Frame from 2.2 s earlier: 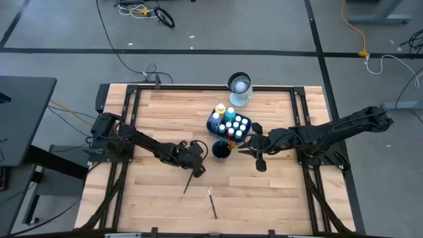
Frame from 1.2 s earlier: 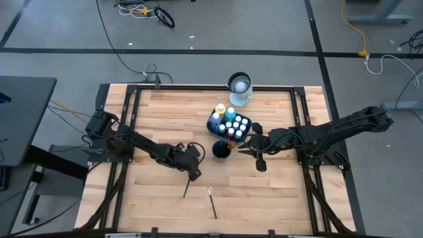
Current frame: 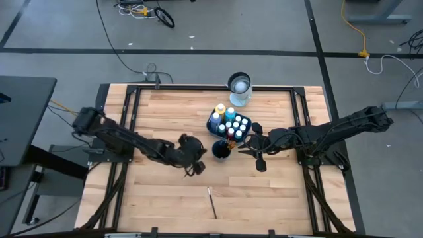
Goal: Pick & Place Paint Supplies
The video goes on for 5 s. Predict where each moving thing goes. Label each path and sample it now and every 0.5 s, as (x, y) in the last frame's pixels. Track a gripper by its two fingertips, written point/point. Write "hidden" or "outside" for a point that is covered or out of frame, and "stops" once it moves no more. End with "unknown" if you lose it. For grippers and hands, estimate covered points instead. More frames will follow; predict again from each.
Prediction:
thin dark paintbrush: (194, 165) (215, 145) (224, 147) stops
dark paintbrush with silver ferrule: (212, 203) (212, 203) (212, 203) (212, 203) (212, 203) (213, 203) (216, 202) (220, 197) (223, 190) (227, 183) (219, 154)
robot's left gripper: (205, 151)/(205, 151) (219, 136)/(219, 136) (226, 136)/(227, 136) (225, 139)/(225, 142) (215, 156)/(215, 163) (210, 187)/(206, 194) (210, 186)/(206, 192) (211, 184)/(209, 188) (212, 181)/(212, 181) (213, 175)/(213, 175) (206, 140)/(206, 140)

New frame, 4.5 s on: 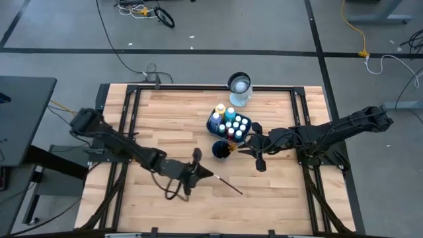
dark paintbrush with silver ferrule: (227, 183) (219, 154) (216, 145) (218, 145) (221, 145) (225, 147) stops
robot's left gripper: (213, 175)/(213, 175) (206, 140)/(206, 140) (206, 141)/(206, 141) (210, 142)/(209, 143) (206, 130)/(206, 133) (170, 123)/(170, 125) (165, 135)/(165, 137) (169, 136)/(169, 138) (160, 132)/(160, 134) (154, 129)/(154, 131) (142, 130)/(142, 132)
robot's right gripper: (238, 151)/(238, 148) (238, 151)/(238, 148) (238, 151)/(238, 148) (238, 151)/(238, 148) (236, 150)/(235, 146) (236, 149)/(235, 146) (235, 149)/(235, 145) (234, 147)/(234, 143) (238, 146)/(237, 142) (260, 135)/(259, 131) (262, 140)/(261, 136)

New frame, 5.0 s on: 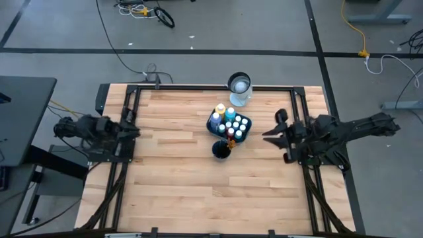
robot's left gripper: (142, 130)/(142, 132) (138, 124)/(138, 126) (140, 124)/(140, 126) (142, 119)/(142, 121) (144, 120)/(144, 122) (156, 126)/(156, 127) (162, 138)/(162, 140) (164, 132)/(165, 134) stops
robot's right gripper: (262, 140)/(261, 136) (277, 131)/(277, 128) (274, 136)/(273, 133) (286, 131)/(285, 128) (289, 138)/(288, 134) (275, 144)/(275, 140) (273, 147)/(272, 143) (267, 153)/(266, 149) stops

